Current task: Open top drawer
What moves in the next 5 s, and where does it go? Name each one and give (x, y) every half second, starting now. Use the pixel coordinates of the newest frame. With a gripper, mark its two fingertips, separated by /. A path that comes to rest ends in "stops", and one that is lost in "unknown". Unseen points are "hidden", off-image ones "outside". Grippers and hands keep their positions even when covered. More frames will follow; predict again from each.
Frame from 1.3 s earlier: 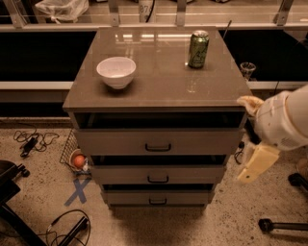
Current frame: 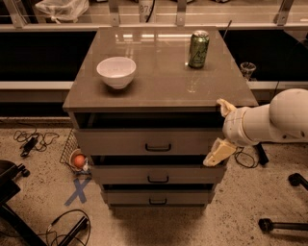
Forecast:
robot gripper with yellow fingers: (218, 100)/(205, 164) (212, 94)/(204, 138) (212, 75)/(209, 88) (212, 70)/(204, 105) (215, 88)/(198, 145) (213, 114)/(190, 184) (197, 133)/(177, 198) (194, 128)/(178, 186) (190, 121)/(176, 179) (186, 114)/(174, 173) (185, 114)/(173, 172)

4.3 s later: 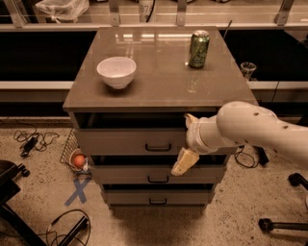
robot gripper with yellow fingers: (186, 115)/(174, 173) (186, 114)/(174, 172) (183, 115)/(171, 173) (180, 118)/(170, 174) (176, 122)/(168, 165) (173, 126)/(167, 152) (171, 127)/(168, 144) (171, 127)/(168, 144) (171, 127)/(168, 144) (171, 127)/(167, 157) (171, 127)/(166, 160)

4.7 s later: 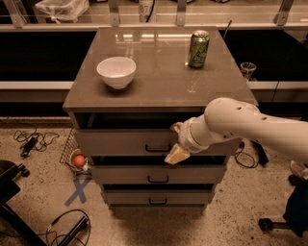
robot gripper with yellow fingers: (171, 127)/(166, 161) (172, 126)/(166, 159) (172, 125)/(166, 156) (173, 125)/(168, 149) (172, 126)/(170, 141) (172, 127)/(170, 141) (172, 128)/(171, 140) (172, 130)/(171, 140) (171, 131)/(170, 140) (173, 129)/(170, 146) (177, 121)/(169, 160)

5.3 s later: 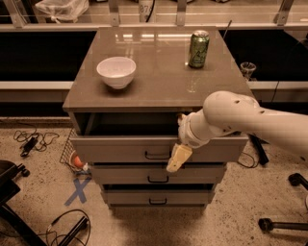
gray top drawer: (159, 139) (159, 139) (159, 139) (159, 141) (159, 144) (159, 145) (159, 147) (159, 149) (159, 151) (160, 154) (160, 156)
robot gripper with yellow fingers: (180, 115)/(169, 170) (178, 116)/(167, 169) (179, 125)/(165, 171) (175, 134)/(168, 160) (173, 142)/(169, 159) (172, 143)/(169, 160) (171, 146)/(168, 162) (170, 150)/(168, 165) (170, 154)/(168, 167) (170, 159)/(169, 171) (170, 167)/(168, 176)

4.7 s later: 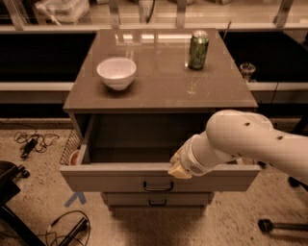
gray top drawer: (160, 155) (159, 157) (159, 157) (160, 158) (160, 158) (160, 158) (160, 158) (160, 158) (160, 163) (160, 169) (161, 172)
robot gripper with yellow fingers: (170, 161)/(169, 172) (170, 170)/(168, 178) (168, 177)/(167, 185) (167, 184)/(166, 191) (168, 169)/(167, 175) (169, 150)/(168, 155) (168, 146)/(167, 151) (164, 157)/(164, 161) (160, 172)/(159, 177) (158, 180)/(157, 188) (158, 181)/(156, 194)

